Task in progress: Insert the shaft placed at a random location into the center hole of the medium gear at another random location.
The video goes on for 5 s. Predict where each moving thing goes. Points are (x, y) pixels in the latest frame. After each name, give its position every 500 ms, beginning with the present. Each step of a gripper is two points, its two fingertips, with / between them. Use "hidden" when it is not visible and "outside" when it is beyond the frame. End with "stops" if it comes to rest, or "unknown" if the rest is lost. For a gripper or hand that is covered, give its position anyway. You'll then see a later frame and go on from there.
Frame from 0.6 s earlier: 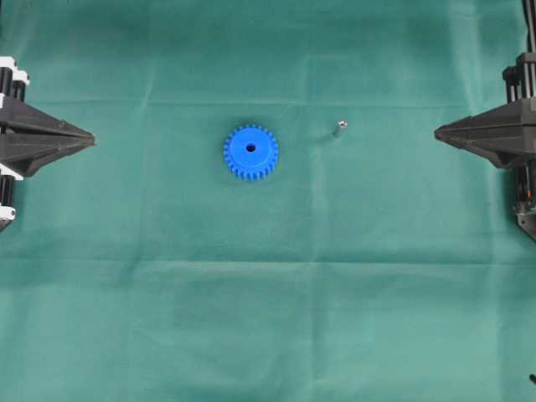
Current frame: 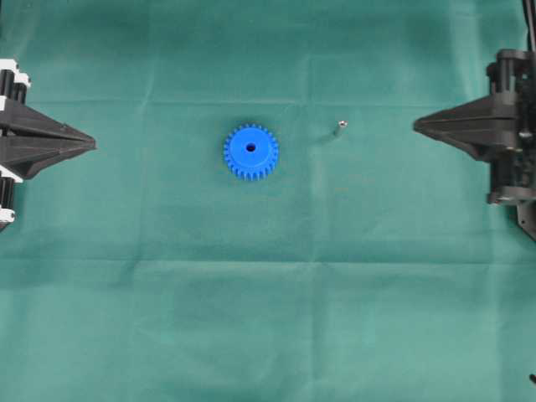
small metal shaft: (341, 128) (341, 128) (341, 128) (340, 127) (339, 124) (323, 123) (298, 123) (273, 122) (253, 130) (250, 139) (250, 143)
right gripper: (414, 123)/(414, 127) (384, 117)/(380, 135) (355, 111)/(346, 142) (341, 113)/(335, 133) (339, 114)/(336, 124) (323, 113)/(320, 122) (297, 112)/(294, 122) (271, 111)/(269, 121) (250, 121)/(248, 131) (247, 130)/(244, 141) (248, 136)/(246, 146)

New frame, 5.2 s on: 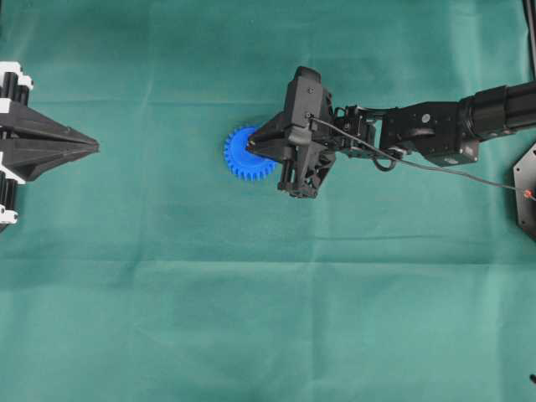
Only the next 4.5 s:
right gripper: (248, 138)/(246, 148) (247, 131)/(243, 152) (247, 123)/(240, 155) (248, 110)/(240, 151) (261, 96)/(253, 138) (317, 90)/(310, 136) (367, 93)/(361, 140) (378, 95)/(372, 141) stops

